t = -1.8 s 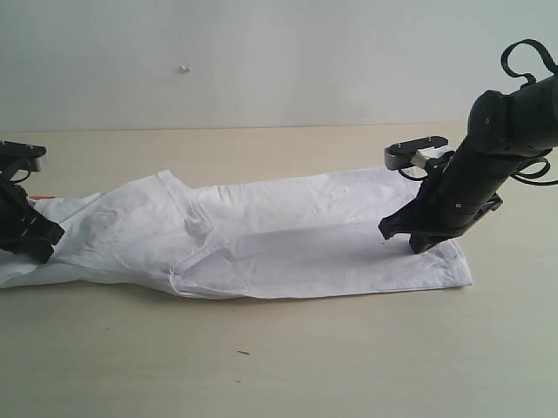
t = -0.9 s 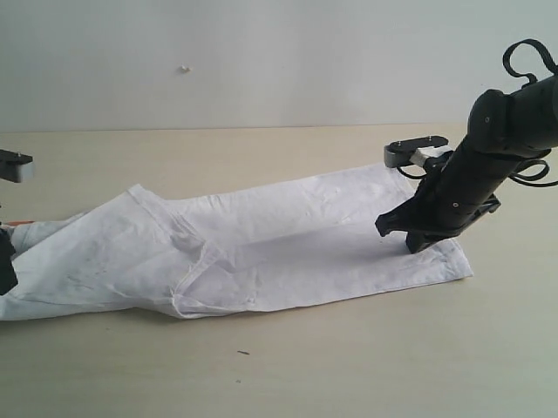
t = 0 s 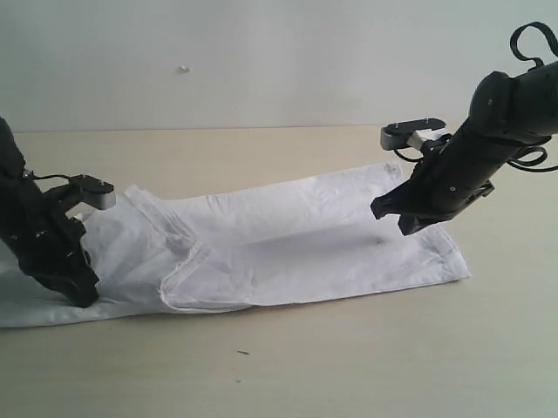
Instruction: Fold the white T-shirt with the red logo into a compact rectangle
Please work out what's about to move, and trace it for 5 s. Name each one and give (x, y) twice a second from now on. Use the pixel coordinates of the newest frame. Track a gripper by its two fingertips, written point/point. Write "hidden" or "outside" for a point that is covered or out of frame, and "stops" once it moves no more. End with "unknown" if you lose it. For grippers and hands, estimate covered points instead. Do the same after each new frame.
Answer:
white T-shirt with red logo: (225, 249) (192, 253) (192, 253) (205, 253) (237, 253) (253, 253) (253, 253) (253, 253) (253, 253) (256, 253) (269, 239)
robot's left gripper: (89, 306)/(90, 306) (38, 232)/(39, 232) (1, 228)/(1, 228) outside outside outside outside/(10, 221) outside/(17, 235) outside/(19, 240) (8, 254)/(14, 251) (74, 148)/(78, 146)
robot's right gripper: (402, 230)/(402, 230) (397, 245)/(398, 245) (356, 248)/(356, 248) (391, 264)/(391, 264) (425, 264)/(425, 263) (428, 231)/(428, 231) (386, 136)/(386, 135) (406, 40)/(407, 40) outside outside outside

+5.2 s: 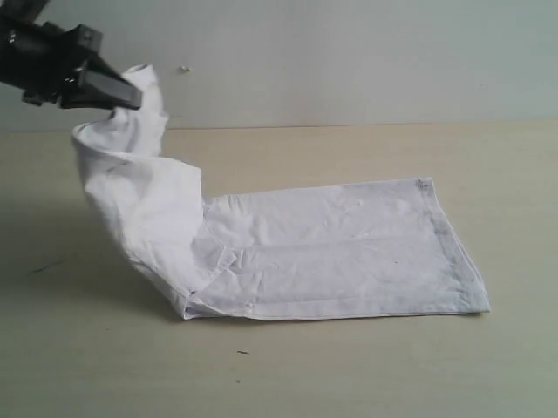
white T-shirt with red logo: (275, 233) (322, 250) (335, 254) (335, 254) (335, 254) (335, 254) (334, 254) (333, 251) (336, 247) (411, 240) (461, 250)
robot's left gripper: (137, 107)/(141, 105) (319, 128)/(351, 127) (229, 90)/(261, 93) (159, 101)/(190, 103) (158, 98)/(188, 101) (157, 97)/(188, 101) (157, 97)/(188, 101) (159, 101)/(189, 105) (160, 106)/(190, 110) (157, 100)/(187, 105) (156, 99)/(187, 104)
robot's right gripper: outside outside (477, 143)/(521, 140) (390, 254)/(420, 257) (374, 239)/(409, 243) (376, 233)/(409, 239) (371, 249)/(403, 255) (375, 249)/(393, 253) (391, 187)/(393, 187) (481, 130)/(483, 130) outside

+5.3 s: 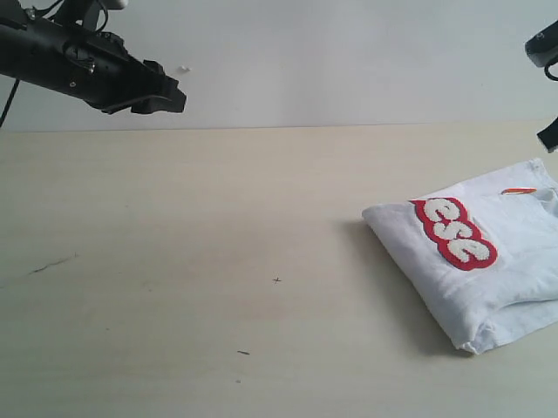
white T-shirt with red logo: (493, 257) (480, 259) (449, 263) (403, 270) (380, 271) (366, 272) (366, 272) (367, 271) (374, 261) (389, 236) (343, 249)
robot's right gripper: outside (495, 243)/(495, 242) (413, 277)/(413, 277) (294, 279)/(294, 279) (355, 200)/(387, 196) (434, 221)/(466, 223) (415, 224)/(444, 224) (420, 233)/(439, 233) (435, 180)/(439, 179) (445, 138)/(464, 130) (460, 164)/(462, 164)

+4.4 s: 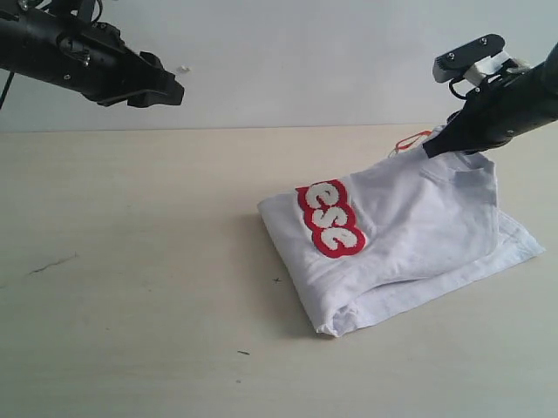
white T-shirt with red logo: (398, 233) (352, 246) (305, 259) (277, 266) stops
robot's left gripper: (154, 90)/(185, 97) (155, 92)/(185, 99) (157, 89)/(187, 96) (148, 57)/(180, 64) (166, 63)/(166, 63) outside outside outside outside stops
robot's right gripper: (446, 141)/(459, 135) (457, 151)/(467, 148) (400, 245)/(400, 245) (314, 265)/(314, 265) (320, 122)/(320, 122) (393, 6)/(393, 6) outside outside outside stops

